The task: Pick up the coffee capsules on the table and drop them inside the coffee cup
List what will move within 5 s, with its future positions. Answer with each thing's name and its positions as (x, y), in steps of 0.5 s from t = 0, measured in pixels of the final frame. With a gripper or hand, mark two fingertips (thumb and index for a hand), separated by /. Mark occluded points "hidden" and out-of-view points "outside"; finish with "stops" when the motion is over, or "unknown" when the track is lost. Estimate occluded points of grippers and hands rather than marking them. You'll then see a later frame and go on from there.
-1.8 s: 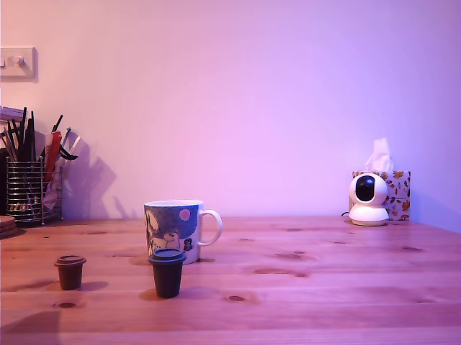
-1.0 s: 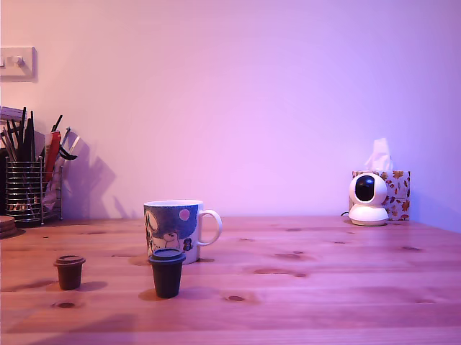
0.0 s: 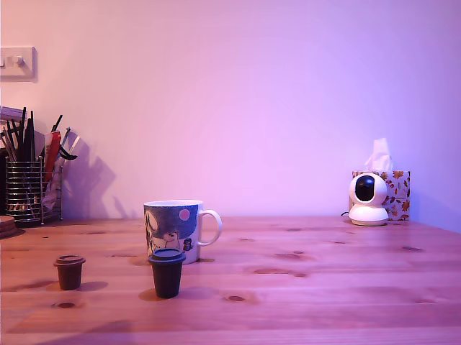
gripper: outside outside/(13, 200) (14, 239)/(41, 226) (20, 261)/(55, 260) (38, 263)/(73, 267) (56, 278)/(89, 282) (72, 277)/(95, 280) (76, 276)/(93, 278) (83, 223)/(100, 224) (72, 236)/(106, 238) (53, 277)/(89, 280)

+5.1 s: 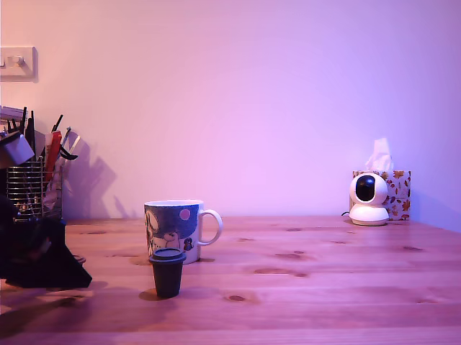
brown coffee capsule: (70, 272) (70, 272) (69, 272) (67, 272) (64, 255) (61, 235) (58, 212) (77, 182) (100, 133) (142, 130) (165, 164)
gripper: (52, 279)/(89, 282) (64, 279)/(96, 283) (74, 279)/(91, 281) (76, 279)/(89, 281) (77, 278)/(90, 278) (68, 244)/(81, 243) (65, 222)/(79, 220) (83, 196)/(96, 193) (105, 144)/(118, 140) (145, 143)/(157, 139) (171, 167)/(182, 164)

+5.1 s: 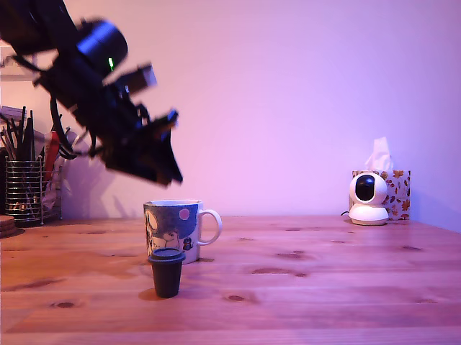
brown coffee capsule: (168, 172) (170, 183) hidden hidden hidden hidden hidden hidden hidden hidden hidden
gripper: (170, 181)/(182, 178) (172, 196)/(183, 193) (169, 195)/(194, 189) (167, 195)/(196, 188) (170, 200)/(182, 197) (160, 153)/(160, 153) (120, 138)/(120, 138) (102, 146)/(102, 146) (115, 102)/(115, 102) (117, 129)/(117, 129) (97, 156)/(98, 156)

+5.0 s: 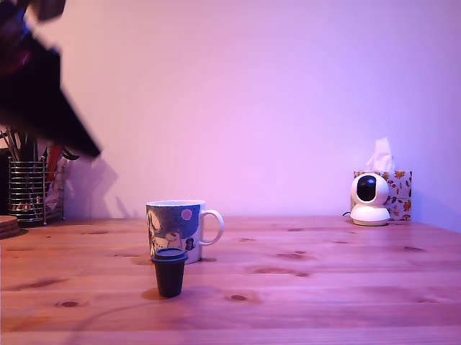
dark gray coffee capsule: (167, 273) (167, 273) (167, 273) (167, 273) (167, 273) (167, 273) (168, 272) (170, 269) (173, 265) (177, 252) (186, 154)
gripper: (97, 156)/(98, 156) (99, 189)/(99, 189) (91, 199)/(94, 199) (95, 220)/(108, 226) (127, 256)/(142, 265) (150, 275)/(164, 286) (165, 270)/(181, 281) (172, 274)/(187, 285) (180, 271)/(187, 276) (184, 256)/(191, 260) (190, 161)/(198, 162)

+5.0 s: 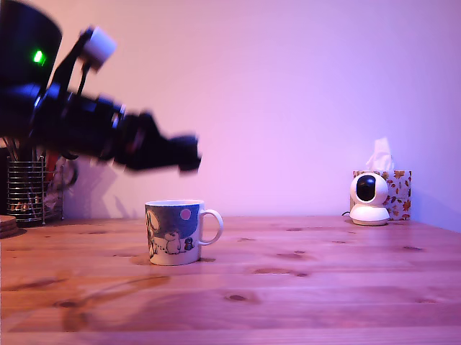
dark gray coffee capsule: (186, 154) (178, 118) (164, 130) (162, 138) (161, 134) (166, 155) (168, 167) (167, 172) (165, 177) hidden hidden
blue coffee capsule: hidden (359, 244) (275, 293) (270, 295) stops
human hand: outside (344, 259)/(347, 229) (312, 269)/(279, 239) (370, 211)/(288, 200) outside outside outside outside outside outside outside
gripper: (190, 161)/(198, 162) (179, 123)/(188, 121) (163, 129)/(173, 128) (164, 147)/(173, 145) (162, 143)/(172, 139) (165, 159)/(175, 154) (166, 169)/(176, 165) (168, 181)/(179, 178) (161, 186)/(176, 183) (158, 187)/(177, 184) (162, 183)/(167, 182)

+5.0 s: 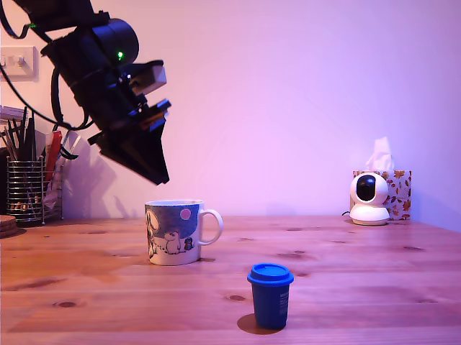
gripper: (162, 183)/(167, 182) (168, 143)/(168, 142) (179, 128)/(180, 128) (174, 109)/(174, 109) (153, 92)/(153, 92) (124, 146)/(124, 146) (108, 226)/(108, 227) (109, 239)/(109, 239) (134, 209)/(132, 217) (155, 231)/(154, 244) (198, 247)/(200, 261)

